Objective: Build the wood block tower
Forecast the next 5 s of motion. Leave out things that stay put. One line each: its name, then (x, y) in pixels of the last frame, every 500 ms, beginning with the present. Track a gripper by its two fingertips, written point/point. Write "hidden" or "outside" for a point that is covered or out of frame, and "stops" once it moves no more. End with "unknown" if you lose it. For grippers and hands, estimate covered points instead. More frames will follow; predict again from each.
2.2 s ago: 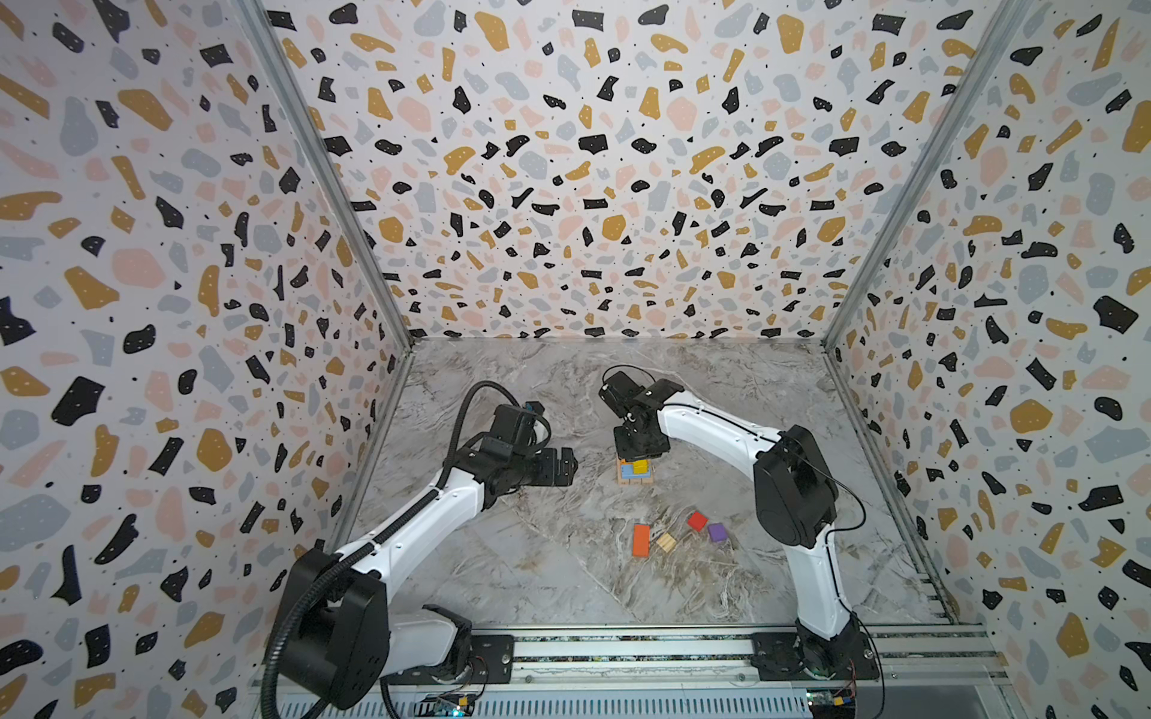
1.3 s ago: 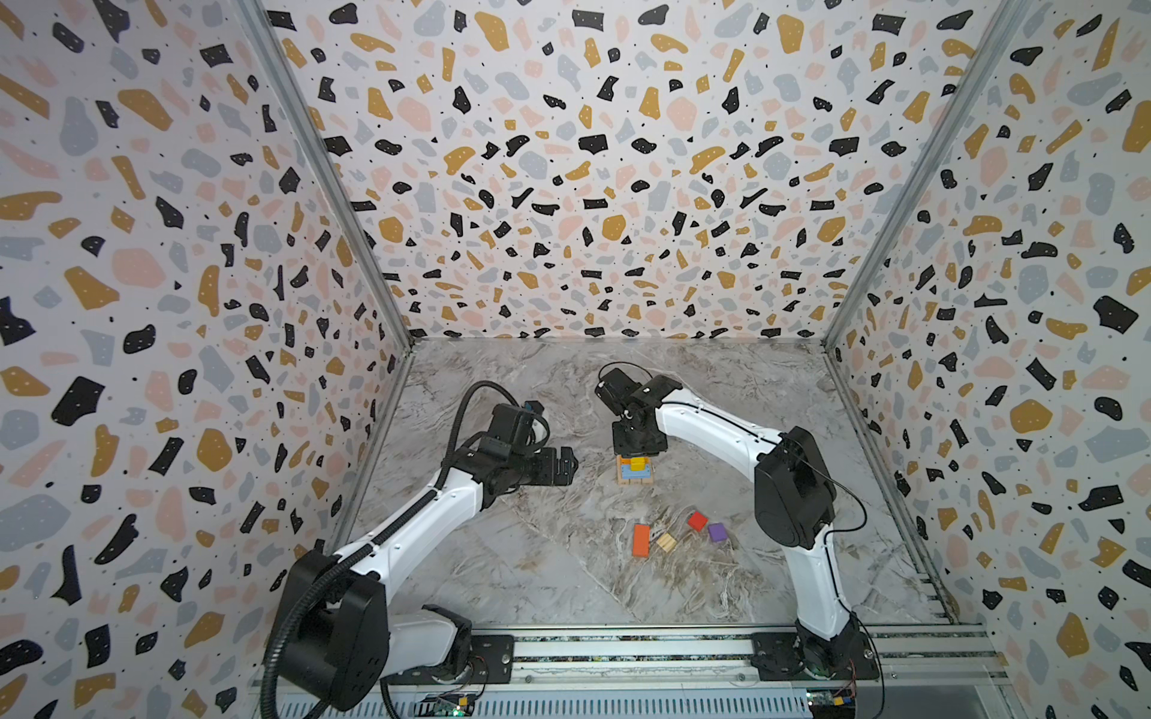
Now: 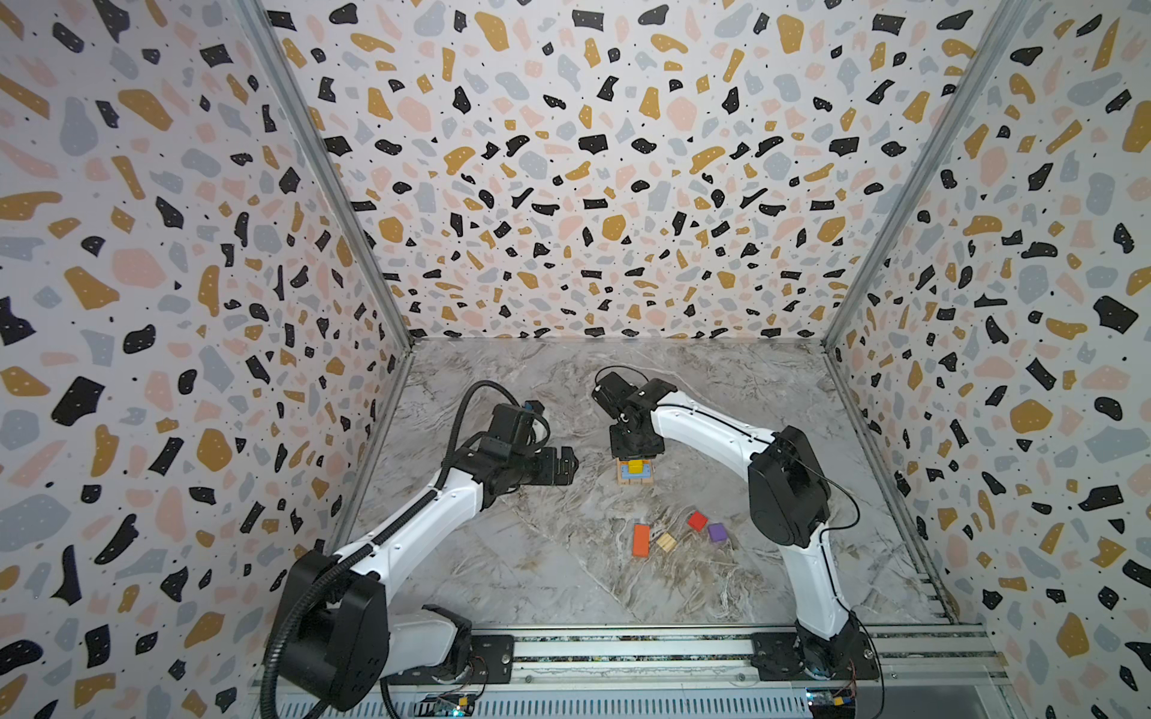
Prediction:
robot's right gripper: (627, 455)/(639, 454) (628, 457)/(640, 456) (623, 457)/(643, 455) (620, 457)/(651, 453) (625, 452)/(662, 445) (635, 501)/(662, 492) (636, 535)/(656, 532) (630, 537)/(649, 535) (631, 540)/(651, 538) (635, 541)/(650, 539) (638, 531)/(652, 529)

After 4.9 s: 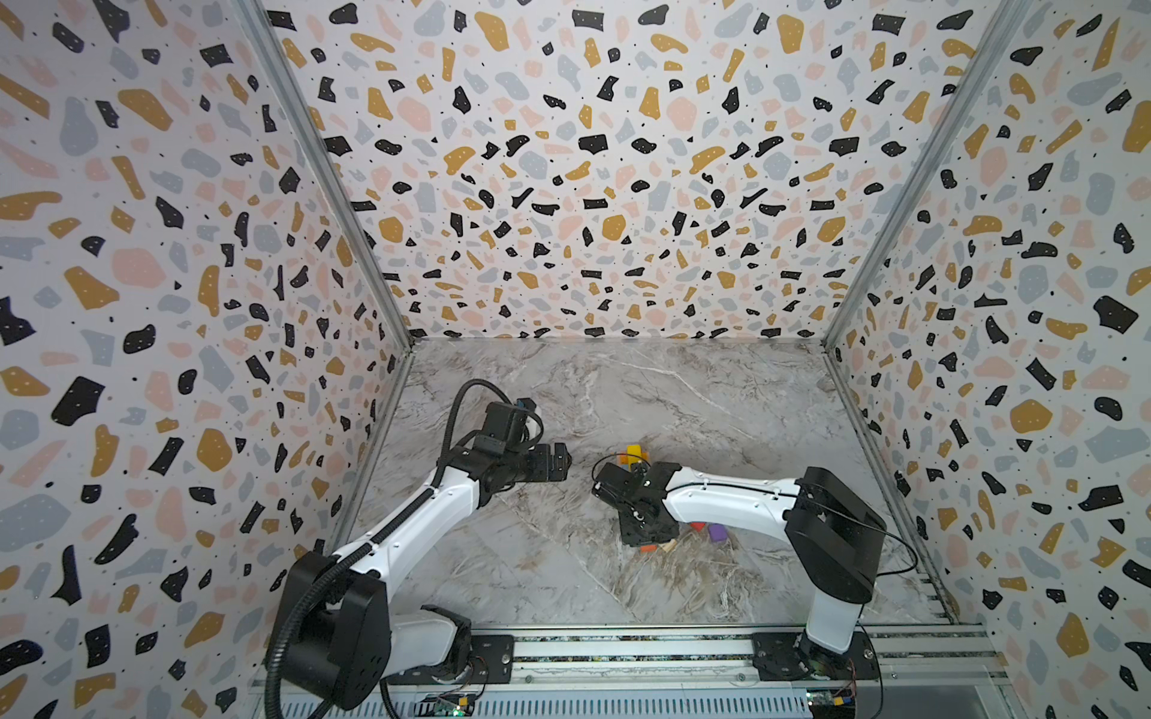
orange rectangular block: (647, 536) (647, 497) (646, 464) (642, 455) stops
robot's right gripper: (638, 536)/(653, 534) (637, 493)/(651, 490) (635, 460)/(650, 458) (634, 455)/(648, 452) stops

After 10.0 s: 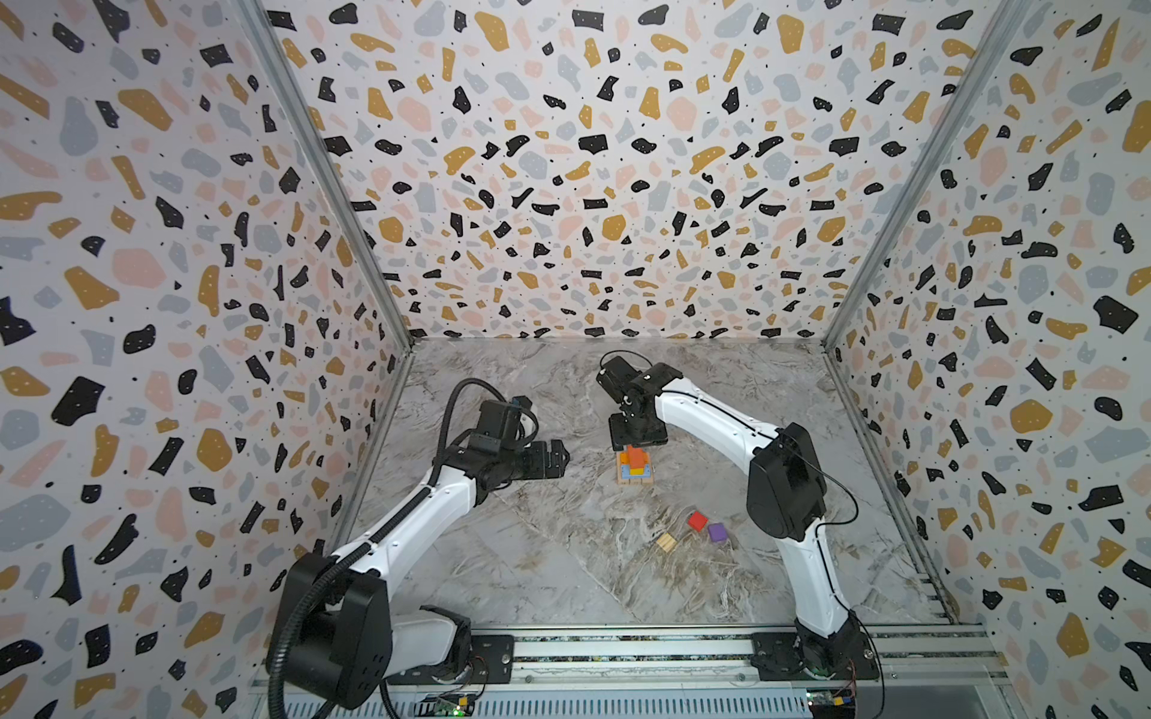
robot's right gripper: (619, 446)/(647, 442) (621, 446)/(644, 443) (622, 448)/(644, 446) (624, 450)/(643, 448) (625, 450)/(641, 448) (625, 449)/(640, 448) (619, 450)/(648, 447) (618, 443)/(661, 436) (642, 458)/(681, 447) (675, 511)/(705, 499) (673, 537)/(700, 523)

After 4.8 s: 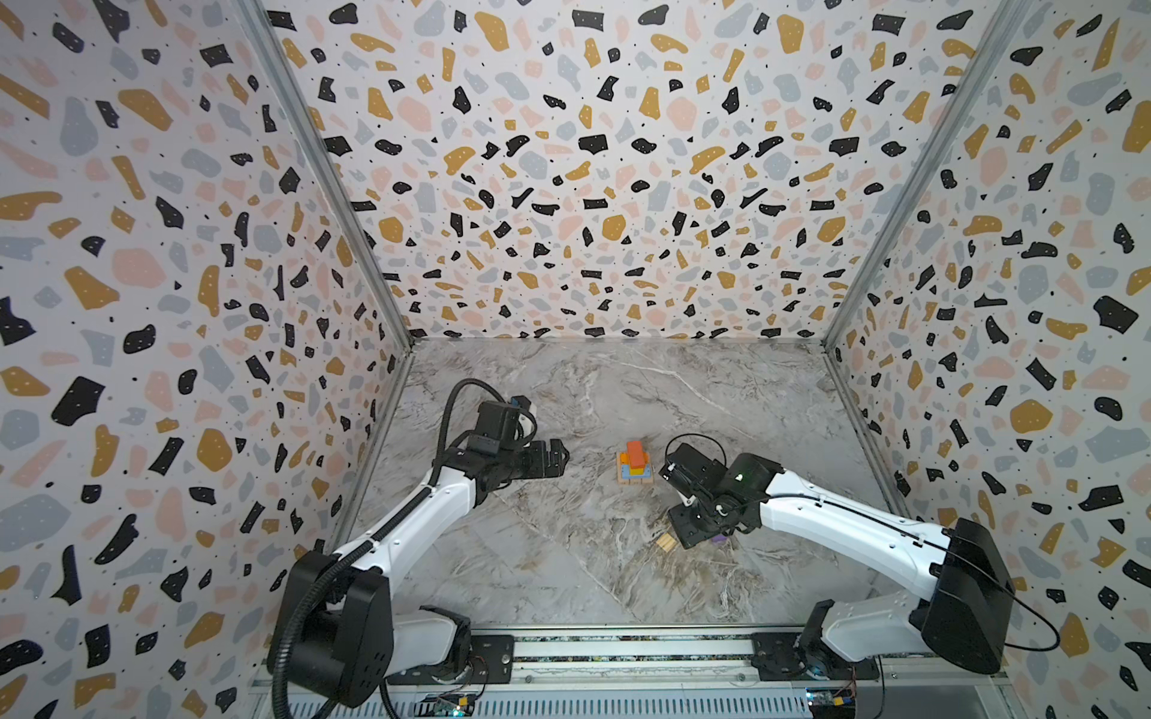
natural wood cube: (665, 541) hidden hidden hidden hidden hidden hidden hidden hidden hidden (641, 451)
robot's right gripper: (678, 533)/(704, 520) (668, 544)/(694, 529) (658, 547)/(680, 529) (658, 550)/(675, 535) (658, 547)/(674, 534) (661, 549)/(674, 538) (664, 541)/(676, 532) (662, 507)/(676, 502) (651, 464)/(665, 461) (641, 456)/(654, 454) (632, 452)/(646, 450)

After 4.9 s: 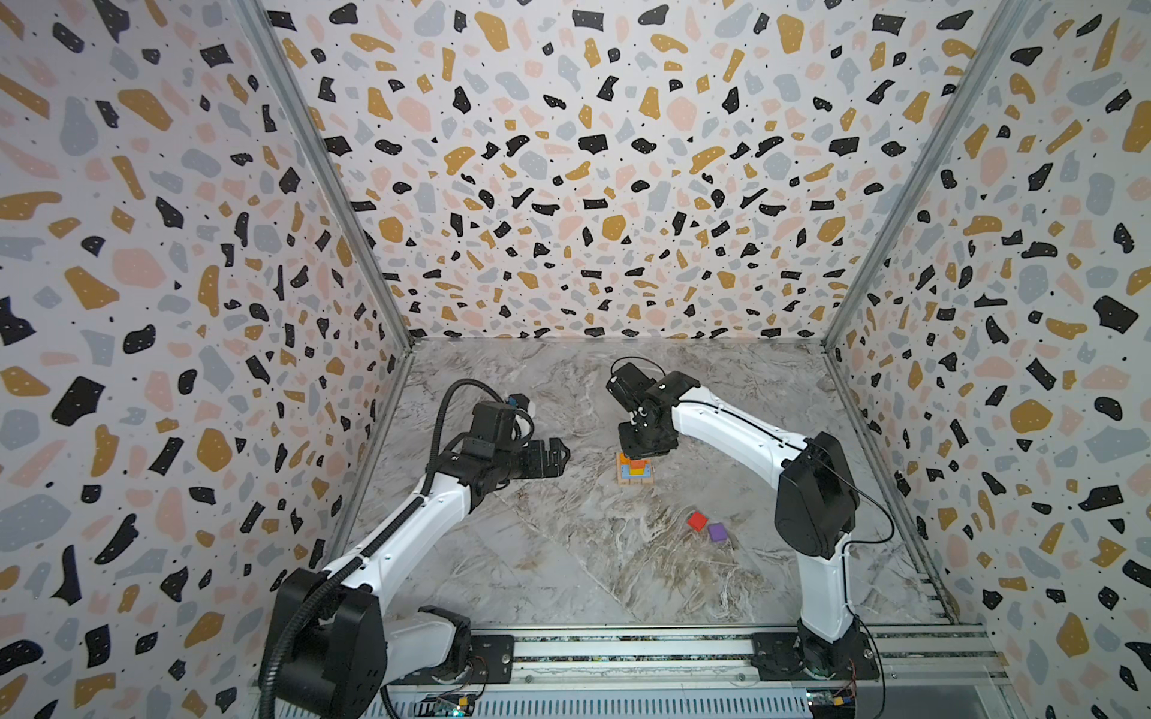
robot's right gripper: (633, 454)/(647, 451) (631, 451)/(645, 448) (630, 451)/(644, 449) (628, 454)/(641, 451) (627, 455)/(643, 452) (622, 448)/(642, 445) (617, 447)/(649, 441) (622, 449)/(656, 441) (621, 456)/(653, 448) (650, 476)/(685, 467) (671, 519)/(714, 505)

